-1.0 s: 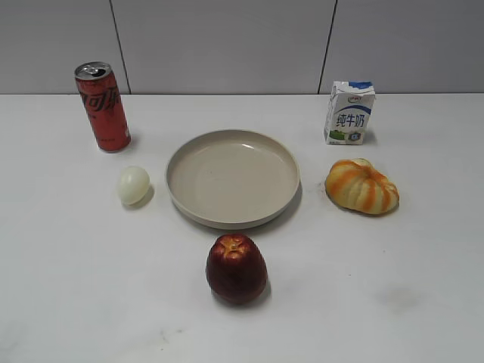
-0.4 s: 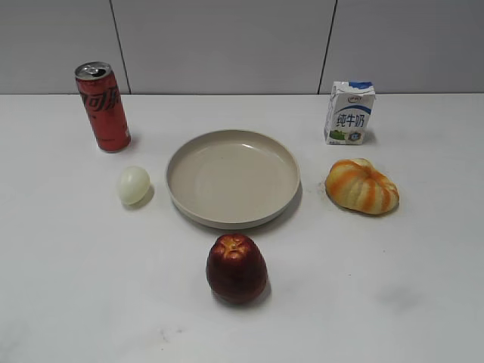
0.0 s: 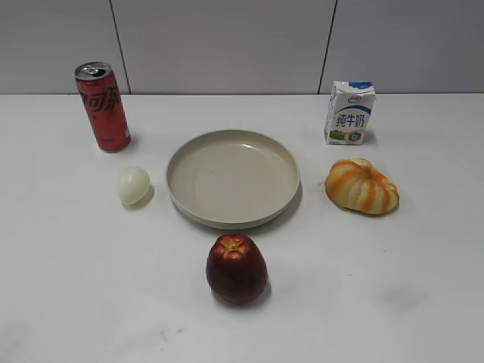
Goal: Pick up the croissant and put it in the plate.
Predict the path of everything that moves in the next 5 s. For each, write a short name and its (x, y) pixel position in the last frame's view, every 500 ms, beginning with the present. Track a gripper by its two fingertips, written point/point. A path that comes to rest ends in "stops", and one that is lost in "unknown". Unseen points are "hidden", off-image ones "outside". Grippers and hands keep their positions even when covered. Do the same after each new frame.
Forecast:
orange-striped croissant: (362, 187) (362, 187) (362, 187) (361, 187) (335, 151) (288, 120) (259, 168) (250, 183) stops
robot's right gripper: outside outside (367, 147)/(407, 141) (333, 196)/(359, 189) (334, 149)/(341, 147) (247, 131)/(253, 128) (231, 189)/(258, 175) (253, 128)/(290, 109) (424, 88)/(475, 76) outside outside

